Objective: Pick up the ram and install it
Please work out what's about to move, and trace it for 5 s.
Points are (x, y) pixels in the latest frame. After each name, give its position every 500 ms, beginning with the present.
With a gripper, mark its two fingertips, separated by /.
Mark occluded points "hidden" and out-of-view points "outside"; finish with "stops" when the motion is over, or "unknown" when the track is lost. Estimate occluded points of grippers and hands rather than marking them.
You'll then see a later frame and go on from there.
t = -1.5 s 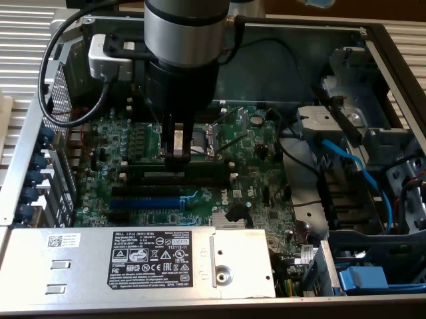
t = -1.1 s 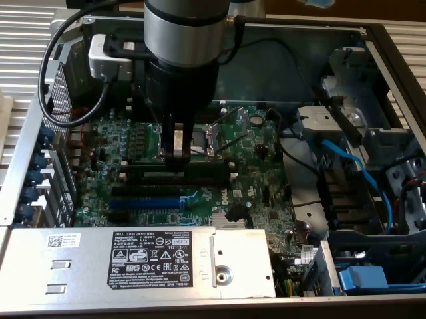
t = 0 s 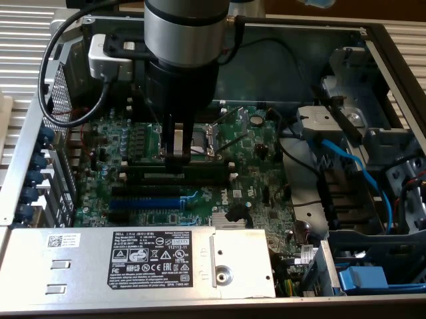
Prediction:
gripper: (175, 165)/(175, 172) (175, 165)/(175, 171) (175, 160)/(175, 166) (175, 158)/(175, 164) (175, 158)/(175, 164) (175, 158)/(175, 164) (175, 160)/(175, 161) (175, 160)/(175, 160) (175, 160)/(175, 160) (177, 160)/(177, 160) (180, 160)/(180, 160)

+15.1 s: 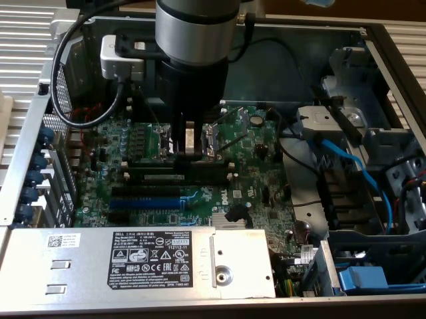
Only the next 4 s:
gripper: (182, 168)/(182, 168) (182, 167)/(182, 167) (182, 163)/(182, 164) (182, 159)/(183, 159) (183, 157)/(183, 157) stops

